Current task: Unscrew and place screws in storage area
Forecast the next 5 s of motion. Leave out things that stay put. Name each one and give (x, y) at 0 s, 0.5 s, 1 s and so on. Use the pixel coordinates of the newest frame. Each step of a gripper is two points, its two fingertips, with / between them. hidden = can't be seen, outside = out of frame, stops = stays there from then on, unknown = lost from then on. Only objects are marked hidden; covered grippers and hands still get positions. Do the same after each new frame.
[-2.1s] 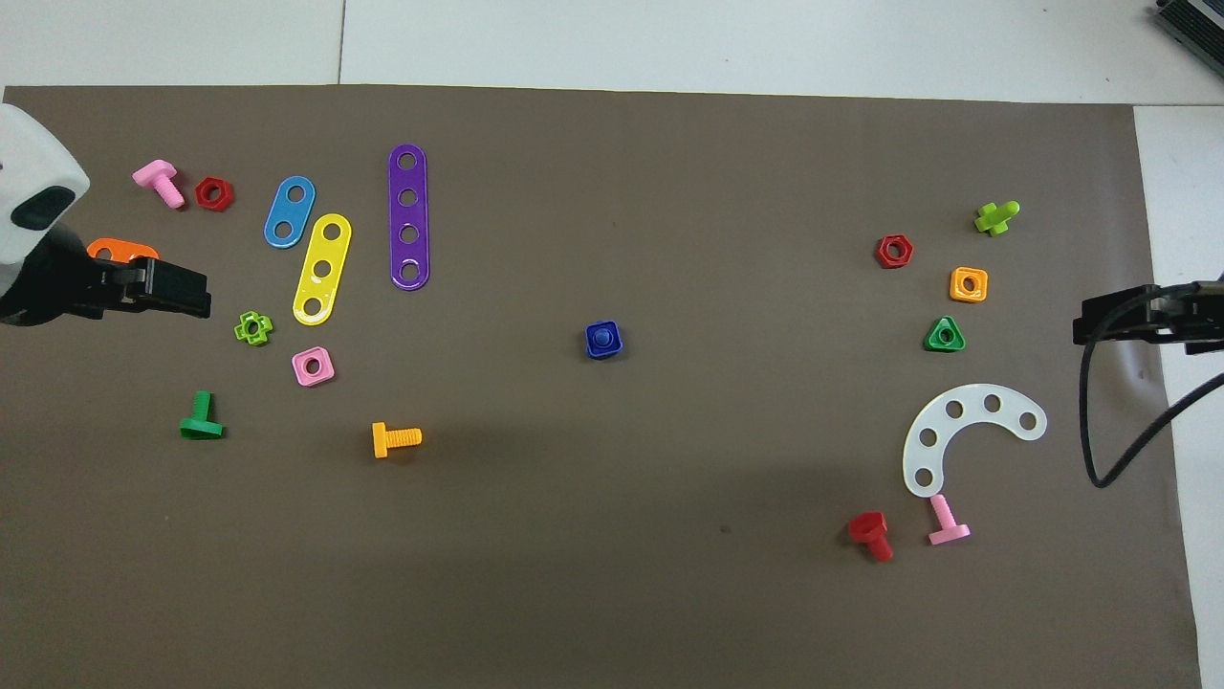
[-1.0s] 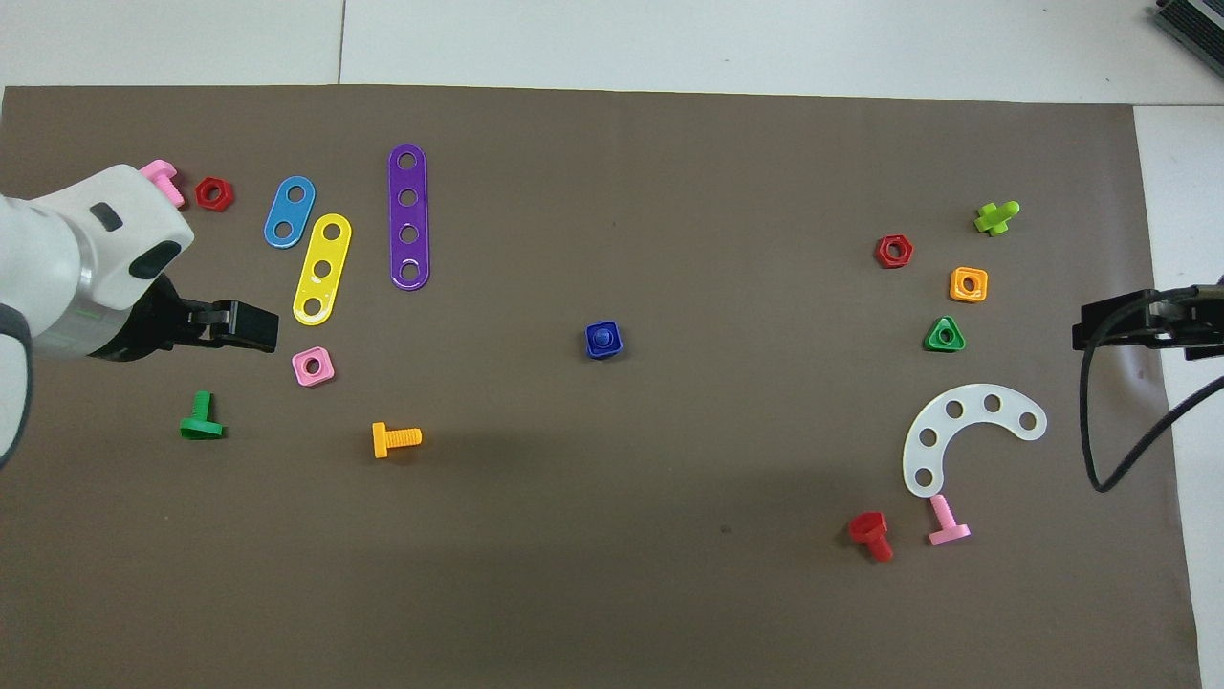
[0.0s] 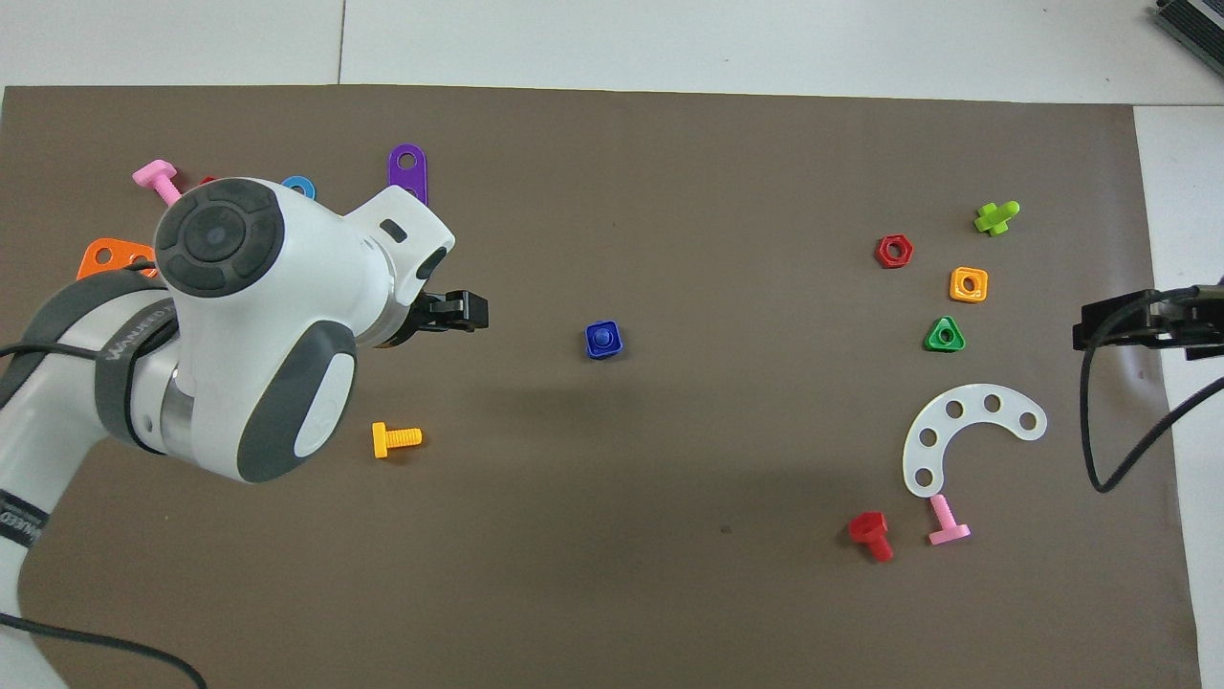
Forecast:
robot's left gripper: (494, 315)/(415, 319) (576, 322)/(503, 329) (615, 320)/(547, 324) (624, 324)/(558, 327) (632, 336)/(571, 338) (630, 338)/(576, 339) (626, 338)/(579, 339) (619, 338)/(584, 338) (617, 337)/(584, 338) (616, 328)/(582, 329) (615, 317)/(581, 319)

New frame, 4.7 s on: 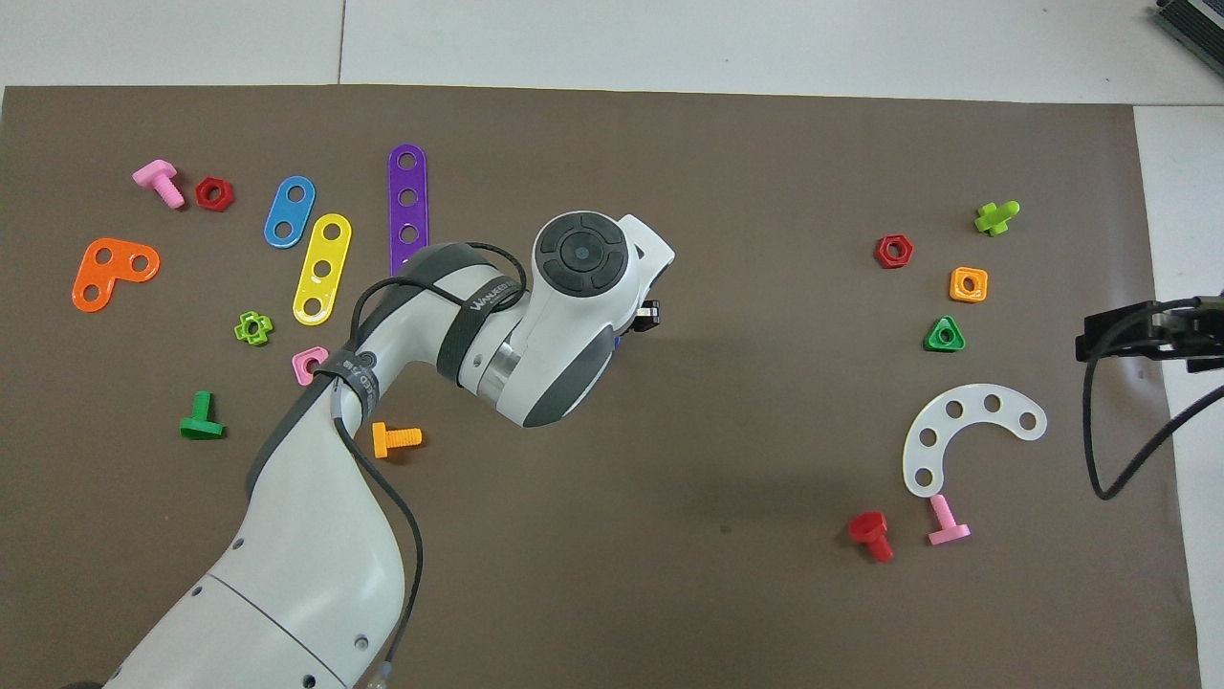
blue square nut: hidden hidden (497, 281) (450, 301) (398, 324) (402, 335) stops
blue triangular-head screw: hidden hidden (600, 333) (600, 333) (600, 333) (600, 333) hidden hidden hidden hidden (803, 291)
robot's left gripper: (616, 324)/(582, 325) (597, 305)/(562, 308) (503, 278)/(469, 281) (429, 303)/(394, 301) (408, 330)/(375, 326) (422, 323)/(359, 316) (346, 297)/(271, 294) (241, 306)/(155, 305) (184, 342)/(83, 341) (170, 326)/(64, 325) (177, 323)/(73, 322)
robot's right gripper: (1192, 357)/(1086, 347) (1196, 360)/(1091, 350) (1176, 351)/(1070, 342) (976, 321)/(879, 312) (750, 330)/(666, 322) (678, 323)/(606, 320) (630, 327)/(564, 327) (623, 329)/(576, 331) (617, 329)/(587, 330) (612, 326)/(599, 327) (751, 282)/(735, 281)

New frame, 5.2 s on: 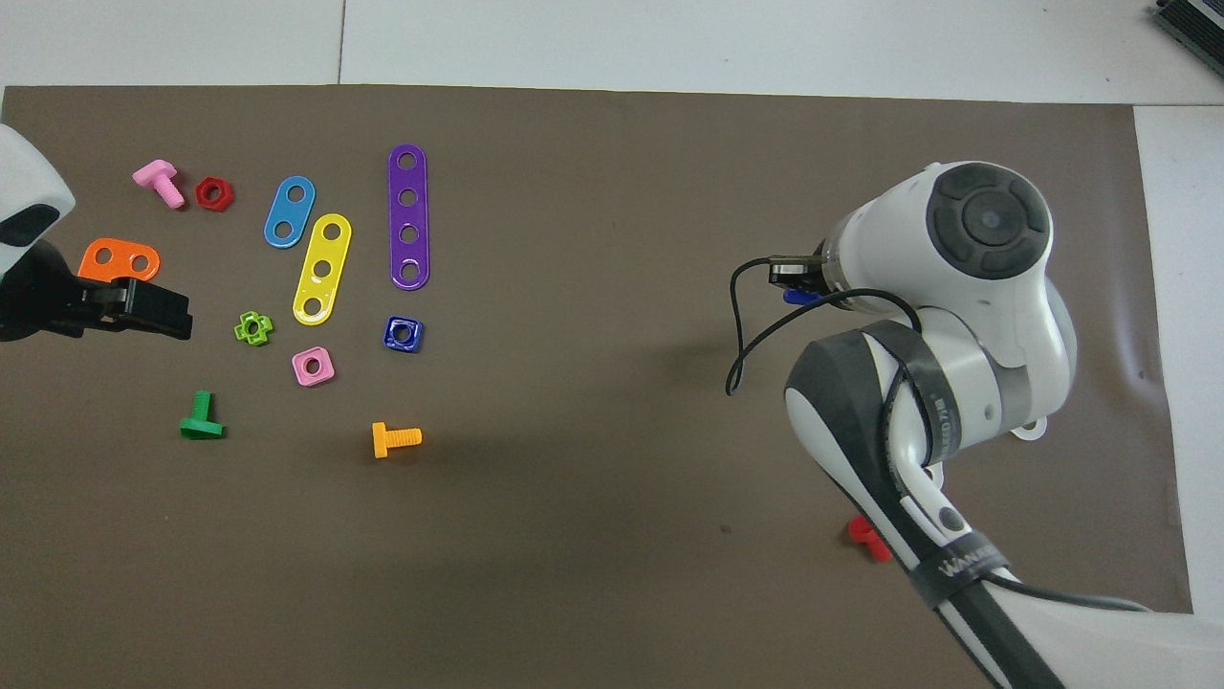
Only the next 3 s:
blue triangular-head screw: (803, 291) (883, 322) (902, 330) (889, 341) stops
robot's right gripper: (828, 285)/(812, 284) (903, 315)/(889, 314) (910, 326)/(897, 324) (923, 330)/(882, 326) (1086, 308)/(997, 296) (1192, 345)/(1083, 329) (1193, 352)/(1082, 338)

